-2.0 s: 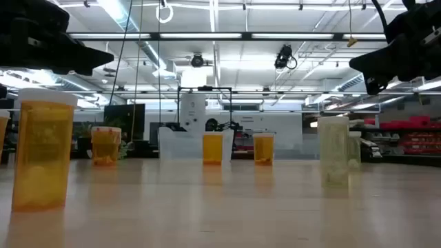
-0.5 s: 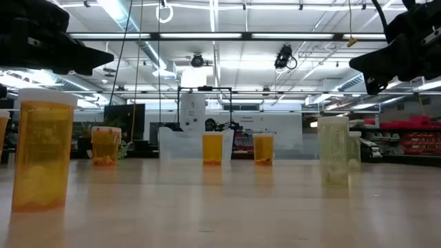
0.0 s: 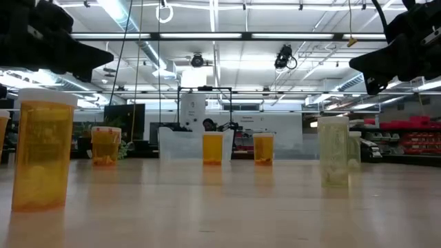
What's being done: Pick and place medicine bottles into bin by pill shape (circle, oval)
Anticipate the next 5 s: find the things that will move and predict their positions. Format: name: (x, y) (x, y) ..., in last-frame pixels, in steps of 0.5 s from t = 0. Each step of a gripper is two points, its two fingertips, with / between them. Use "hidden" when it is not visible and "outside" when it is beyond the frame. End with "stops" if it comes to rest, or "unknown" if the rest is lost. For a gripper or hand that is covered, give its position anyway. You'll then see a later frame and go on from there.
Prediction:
amber pill bottle with red-marked cap: (105, 146) (105, 146) (105, 146) (105, 146) (105, 146) (106, 146) (108, 145) (110, 143) (113, 141) (125, 132) (150, 111)
robot's left gripper: (113, 58)/(112, 57) (111, 64)/(111, 64) (100, 100)/(100, 98) (100, 108)/(100, 100) (85, 121)/(82, 114) (89, 139)/(85, 137) (104, 144)/(99, 143) (107, 143)/(102, 142) (107, 143)/(103, 142) (124, 130)/(121, 127) (158, 103)/(157, 98)

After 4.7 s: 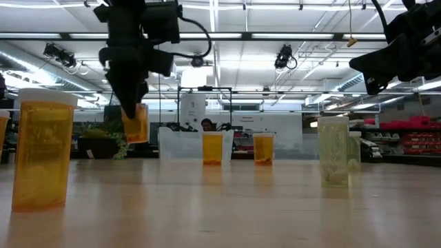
amber pill bottle with red-marked cap: (135, 123) (159, 103) (179, 87) (185, 96) (196, 114) (202, 127) (197, 139) (190, 141) (182, 142) (179, 143) (179, 146)
robot's left gripper: (136, 122)/(133, 118) (169, 93)/(169, 88) (177, 88)/(178, 84) (182, 98)/(183, 95) (195, 114)/(197, 112) (199, 128)/(203, 128) (197, 135)/(201, 134) (178, 137)/(180, 137) (175, 137)/(178, 137) (177, 143)/(180, 143) (174, 144)/(177, 145)

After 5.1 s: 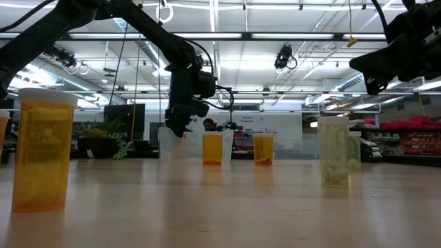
robot's left gripper: (174, 144)/(177, 145) (174, 130)/(178, 130) (182, 115)/(184, 112) (204, 118)/(200, 113) (217, 124)/(211, 121) (218, 133)/(213, 131) (214, 133)/(208, 132) (216, 136)/(211, 135) (218, 146)/(214, 145) (212, 153)/(209, 153) (214, 153)/(211, 154)

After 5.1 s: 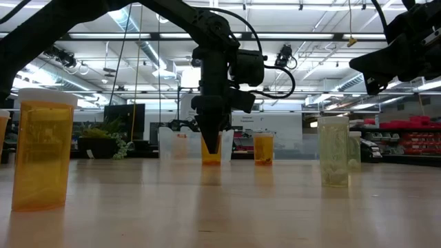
amber pill bottle with white cap: (212, 148) (211, 148) (210, 148) (208, 142) (208, 136) (208, 119) (208, 116) (206, 134) (201, 145) stops
robot's left gripper: (214, 153)/(211, 154) (213, 153)/(210, 153) (213, 153)/(210, 153) (211, 148)/(207, 147) (211, 143)/(208, 143) (207, 116)/(206, 114) (215, 113)/(217, 113) (209, 135)/(211, 136) (201, 147)/(204, 148) (201, 147)/(203, 149) (206, 139)/(209, 141)

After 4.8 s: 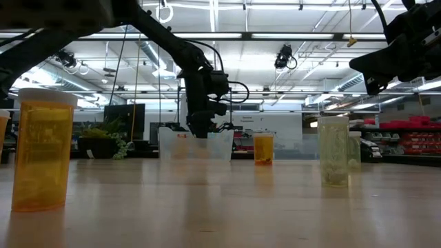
robot's left gripper: (201, 146)/(204, 147) (206, 131)/(209, 132) (211, 126)/(211, 124) (198, 123)/(197, 119) (204, 140)/(202, 139) (231, 137)/(234, 136) (246, 137)/(249, 137) (262, 142)/(266, 143) (267, 139)/(271, 140) (265, 140)/(268, 141) (265, 140)/(265, 142)

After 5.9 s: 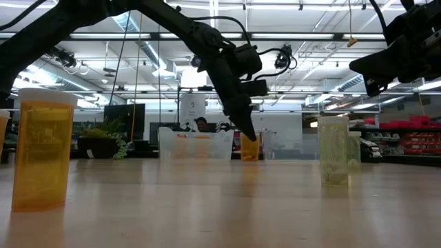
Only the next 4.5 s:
amber pill bottle with white cap: (250, 146) (242, 141) (234, 124) (217, 119) (215, 134) (211, 141) (207, 144) stops
robot's left gripper: (253, 139)/(254, 140) (245, 137)/(247, 136) (238, 114)/(240, 112) (216, 113)/(219, 111) (217, 127)/(220, 127) (214, 134)/(218, 135) (210, 136)/(213, 136) (209, 137)/(212, 137) (209, 129)/(212, 129) (210, 112)/(214, 111)

